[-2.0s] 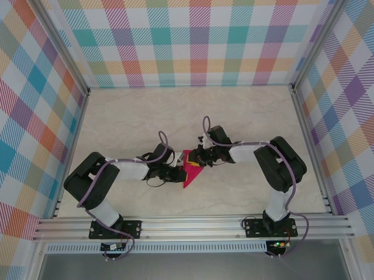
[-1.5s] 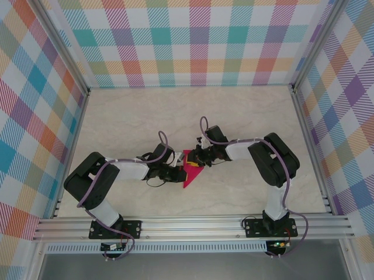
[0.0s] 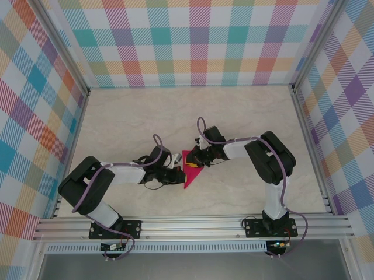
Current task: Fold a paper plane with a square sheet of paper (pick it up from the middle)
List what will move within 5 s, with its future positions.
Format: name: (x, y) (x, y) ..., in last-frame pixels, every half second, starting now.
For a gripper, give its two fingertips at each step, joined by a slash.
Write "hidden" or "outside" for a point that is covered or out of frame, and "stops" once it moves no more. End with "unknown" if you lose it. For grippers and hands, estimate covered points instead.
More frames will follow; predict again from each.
robot's left gripper: (186, 180)/(186, 180) (186, 182)/(187, 182) (186, 183)/(186, 183) (185, 184)/(187, 184) (184, 186)/(186, 186) (173, 178)/(177, 177) (186, 175)/(187, 174) (189, 177)/(190, 177) (186, 183)/(188, 183) (188, 179)/(191, 179) (185, 186)/(188, 186)

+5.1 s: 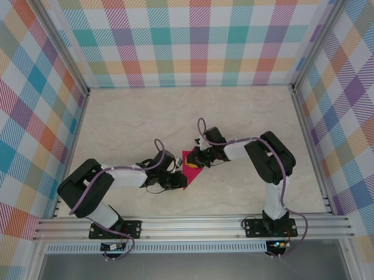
robot's left gripper: (185, 186)/(187, 186) (185, 188)/(187, 187) (181, 192)/(184, 191) (183, 179)/(185, 179) (186, 174)/(188, 174) (185, 175)/(185, 175) stops
robot's right gripper: (186, 164)/(187, 165) (185, 164)/(187, 165) (185, 164)/(187, 165) (185, 164)/(187, 165) (185, 164)/(187, 165) (185, 163)/(187, 164) (189, 162)/(189, 162) (189, 159)/(189, 159) (191, 157)/(191, 157) (191, 153)/(192, 153) (193, 152)/(194, 153)

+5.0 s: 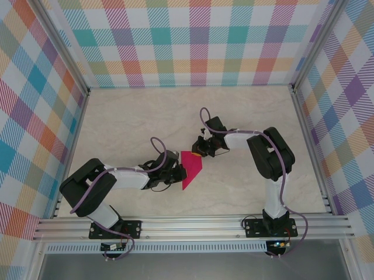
robot's left gripper: (184, 175)/(185, 175) (184, 176)/(185, 175) (184, 176)/(185, 175) (184, 175)/(185, 175) (182, 177)/(183, 177) (185, 177)/(187, 176) (183, 185)/(185, 184) stops
robot's right gripper: (193, 152)/(194, 153) (197, 149)/(197, 149) (201, 144)/(202, 144) (191, 156)/(192, 157) (191, 158)/(191, 158) (191, 158)/(191, 158) (190, 158)/(191, 158) (189, 158)/(189, 158) (184, 172)/(185, 172) (185, 174)/(185, 174) (187, 166)/(187, 166)

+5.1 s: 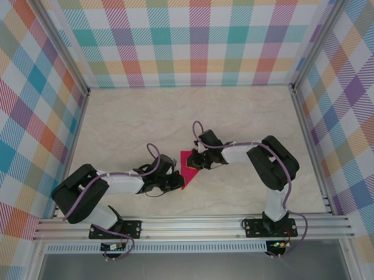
robot's left gripper: (183, 185)/(184, 185) (183, 185)/(184, 185) (183, 185)/(184, 185) (183, 185)/(184, 185) (183, 185)/(184, 184) (180, 185)/(182, 185) (190, 172)/(191, 172) (188, 176)/(189, 176) (181, 185)/(183, 184) (177, 193)/(180, 192) (184, 182)/(186, 182)
robot's right gripper: (188, 165)/(188, 165) (191, 157)/(192, 157) (195, 150)/(196, 150) (197, 144)/(198, 144) (189, 161)/(190, 161) (190, 164)/(190, 164) stops

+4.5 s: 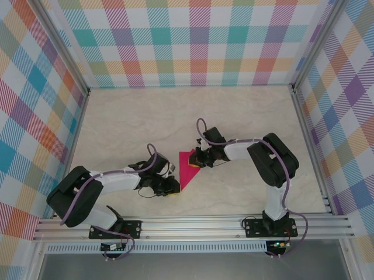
robot's left gripper: (177, 193)/(180, 192) (184, 182)/(186, 182) (181, 189)/(184, 188) (177, 188)/(179, 187) (181, 167)/(183, 166) (181, 167)/(183, 167) stops
robot's right gripper: (189, 164)/(189, 164) (189, 164)/(189, 164) (189, 164)/(189, 164) (189, 163)/(190, 164) (196, 161)/(200, 163) (198, 165)/(202, 167) (196, 165)/(200, 167) (195, 164)/(199, 166) (194, 158)/(199, 160) (194, 165)/(198, 168) (191, 165)/(196, 168)

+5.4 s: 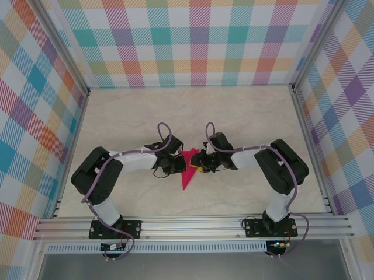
red folded paper: (189, 166) (190, 165) (195, 160) (214, 158) (196, 163) (189, 162) stops
robot's left gripper: (182, 170)/(184, 169) (182, 170)/(184, 169) (175, 164)/(179, 163) (153, 162)/(161, 159) (146, 163)/(155, 159) (149, 166)/(160, 162) (168, 168)/(174, 166) (170, 169)/(176, 166) (173, 168)/(179, 166) (174, 168)/(182, 164) (180, 166)/(187, 162)
robot's right gripper: (189, 165)/(193, 167) (188, 164)/(190, 165) (195, 159)/(195, 159) (220, 152)/(220, 152) (187, 162)/(194, 160) (183, 152)/(201, 152) (199, 158)/(199, 158) (194, 165)/(194, 165) (194, 166)/(194, 166) stops

